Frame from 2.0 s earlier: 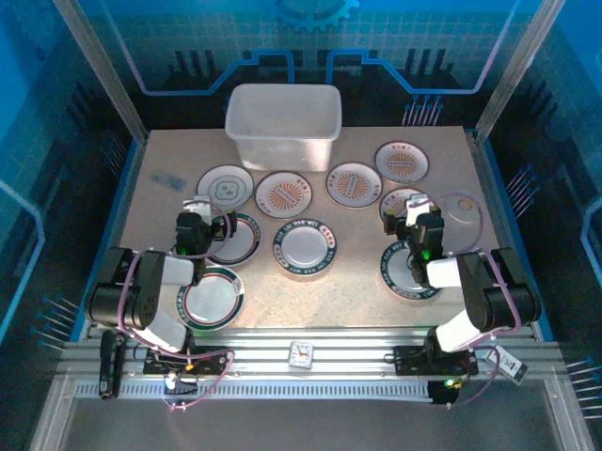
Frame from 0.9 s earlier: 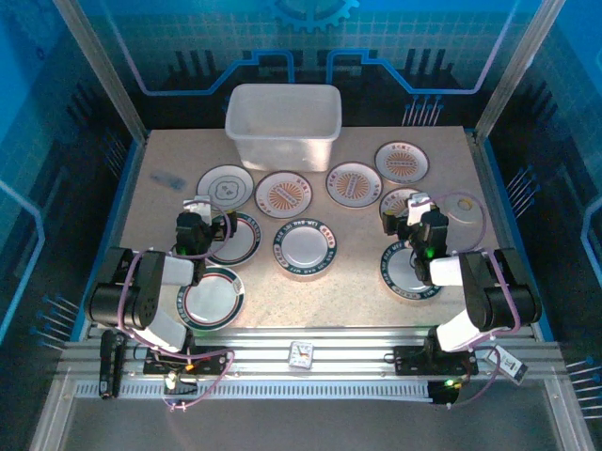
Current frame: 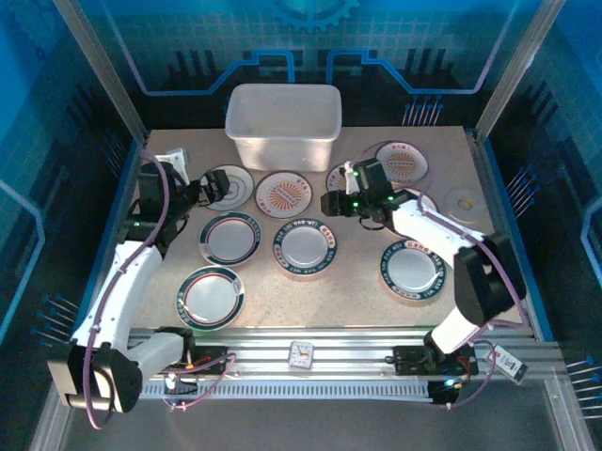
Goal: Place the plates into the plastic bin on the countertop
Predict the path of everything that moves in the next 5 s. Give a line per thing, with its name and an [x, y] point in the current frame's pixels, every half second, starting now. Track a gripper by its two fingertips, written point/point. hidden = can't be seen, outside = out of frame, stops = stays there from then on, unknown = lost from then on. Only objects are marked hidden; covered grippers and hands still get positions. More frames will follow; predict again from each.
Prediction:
orange sunburst plate: [283, 195] [283, 195] [283, 195] [283, 195] [281, 195] [283, 196] [293, 187] [325, 165] [340, 168] [350, 171] [356, 169]
robot's left gripper: [190, 183]/[222, 175] [206, 193]/[234, 182] [206, 186]/[235, 176] [207, 181]/[235, 170] [206, 180]/[235, 169] [204, 175]/[233, 164] [205, 148]/[232, 136] [214, 132]/[236, 123] [226, 137]/[240, 132] [231, 146]/[241, 141] [238, 154]/[250, 147]
robot's right gripper: [325, 203]/[343, 202] [303, 205]/[317, 208] [300, 200]/[313, 204] [302, 201]/[313, 204] [305, 200]/[310, 202] [306, 198]/[307, 198] [317, 187]/[318, 187] [358, 169]/[358, 169] [371, 176]/[371, 176] [380, 179]/[381, 179] [385, 180]/[386, 180]

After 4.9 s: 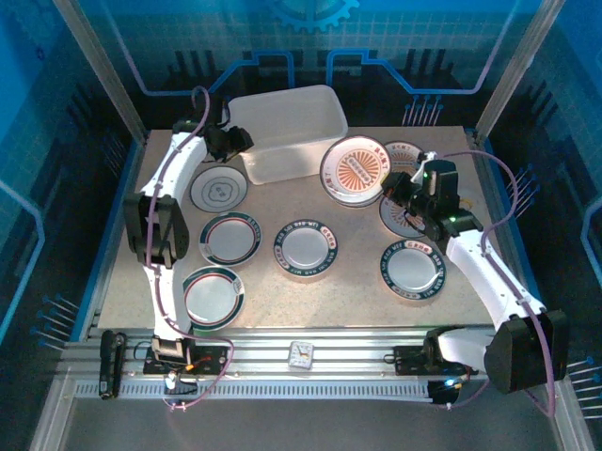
translucent plastic bin: [287, 133] [288, 137] [288, 137] [288, 137] [288, 137] [288, 137] [289, 140] [293, 144] [297, 150] stops
orange sunburst plate: [356, 169] [357, 169] [356, 170] [357, 172] [360, 173] [361, 171] [362, 174] [362, 179] [363, 177] [361, 170] [350, 161]
robot's left gripper: [237, 153]/[249, 146] [245, 166]/[256, 158] [243, 165]/[263, 155] [229, 135]/[254, 132] [219, 132]/[243, 130] [229, 142]/[251, 140] [240, 159]/[255, 156] [249, 169]/[265, 162] [274, 185]/[292, 177] [256, 151]/[281, 149] [230, 130]/[254, 128]
robot's right gripper: [385, 179]/[385, 179] [386, 179]/[387, 180] [385, 180]/[386, 180] [387, 180]/[387, 180] [390, 182]/[390, 182] [391, 181]/[392, 181] [392, 183]/[393, 183] [393, 189]/[393, 189] [394, 187]/[395, 187] [392, 178]/[393, 178] [371, 158]/[372, 158]

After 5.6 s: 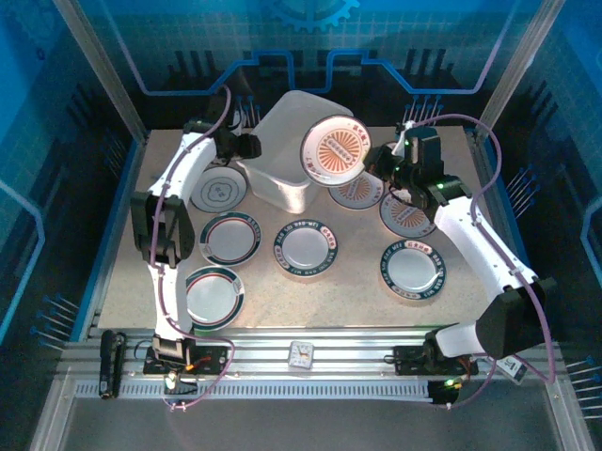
translucent plastic bin: [296, 150] [296, 153] [295, 157] [294, 163] stops
orange sunburst plate: [336, 150] [336, 146] [325, 139] [313, 139] [307, 139] [300, 138] [296, 141] [295, 145] [290, 146] [289, 148] [289, 155]
robot's left gripper: [239, 155]/[255, 152] [237, 169]/[250, 165] [243, 179]/[254, 173] [250, 193]/[267, 183] [236, 163]/[258, 158] [244, 178]/[257, 176] [254, 193]/[264, 189] [253, 195]/[273, 187] [215, 160]/[238, 150] [201, 172]/[223, 162] [200, 180]/[223, 170]
robot's right gripper: [367, 156]/[367, 157] [369, 155]/[369, 155] [356, 145]/[356, 145] [340, 146]/[341, 146] [333, 143]/[333, 143] [323, 148]/[324, 148] [318, 150]/[318, 151] [316, 154]/[316, 155] [306, 154]/[306, 154] [302, 159]/[303, 160] [300, 166]/[300, 166]

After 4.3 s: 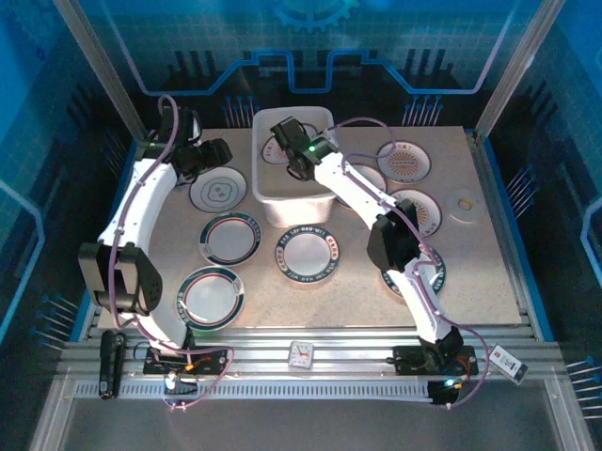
orange sunburst plate: [290, 145] [289, 152] [289, 160] [290, 166] stops
white plate with black emblem: [218, 189] [218, 189] [218, 189] [218, 189] [218, 189] [218, 189] [218, 189] [218, 189] [219, 188] [224, 184] [224, 173]
robot's left gripper: [202, 166]/[225, 156] [200, 176]/[223, 167] [200, 182]/[223, 173] [200, 184]/[223, 174] [181, 187]/[203, 176] [182, 207]/[199, 191] [191, 216]/[205, 200] [193, 215]/[205, 200] [199, 206]/[209, 193] [204, 202]/[208, 198] [205, 184]/[206, 183]
robot's right gripper: [303, 155]/[304, 155] [301, 163]/[302, 164] [299, 168]/[301, 171] [290, 158]/[310, 178] [284, 144]/[314, 158] [281, 146]/[306, 144] [304, 146]/[319, 144] [304, 149]/[314, 148] [304, 149]/[314, 148] [306, 155]/[315, 154] [313, 155]/[323, 154]

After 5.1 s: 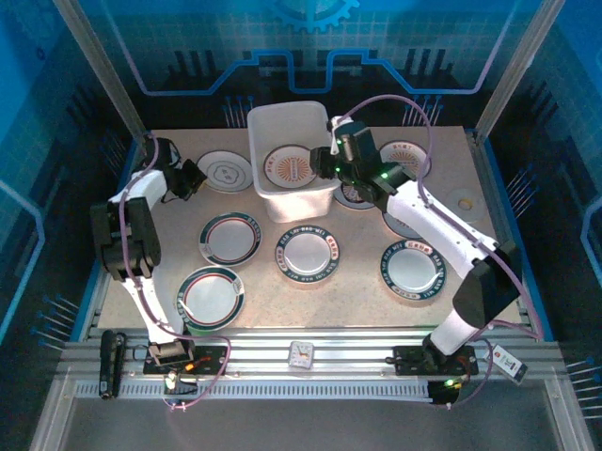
white plate with black emblem: [224, 171] [214, 130] [243, 121] [273, 113] [285, 111] [293, 112] [292, 120] [292, 128] [292, 135] [294, 142] [295, 149]
robot's left gripper: [204, 181]/[205, 180] [191, 144]/[191, 144] [212, 118]/[212, 118] [244, 120]/[245, 120] [248, 123]/[250, 122] [237, 118]/[252, 110] [243, 154]/[258, 146] [252, 170]/[262, 164] [258, 178]/[263, 175] [261, 186]/[269, 181] [256, 187]/[270, 179]
robot's right gripper: [315, 155]/[326, 155] [310, 154]/[325, 156] [294, 137]/[306, 142] [294, 136]/[300, 140] [301, 137]/[301, 137] [310, 138]/[310, 138] [317, 131]/[318, 131] [303, 146]/[303, 147] [302, 158]/[302, 159] [303, 161]/[303, 161] [302, 168]/[302, 168]

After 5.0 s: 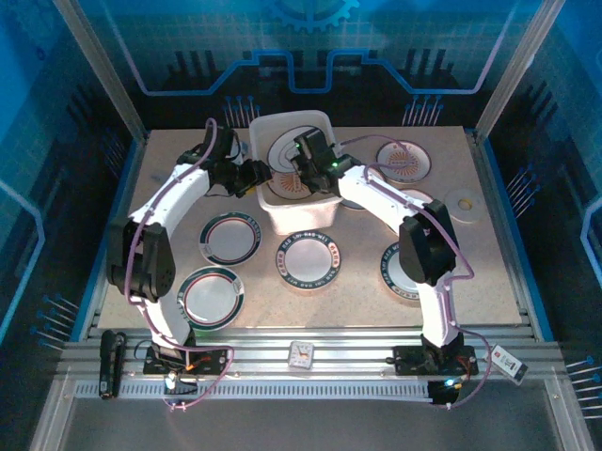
white plate with black emblem: [295, 149] [293, 152] [294, 158] [294, 166] [294, 170] [293, 176] stops
robot's left gripper: [257, 187]/[270, 179] [240, 171]/[258, 162] [222, 167]/[240, 157] [221, 167]/[240, 157] [220, 169]/[239, 159] [220, 169]/[239, 159] [212, 173]/[231, 162] [183, 213]/[201, 200] [191, 242]/[208, 230] [196, 253]/[212, 242] [203, 254]/[216, 246]
robot's right gripper: [302, 168]/[303, 169] [296, 170]/[296, 170] [296, 176]/[296, 176] [295, 183]/[295, 183] [290, 174]/[295, 189] [288, 171]/[299, 199] [286, 160]/[302, 188] [278, 140]/[302, 156] [300, 159]/[305, 160] [303, 165]/[307, 166] [304, 166]/[307, 167]

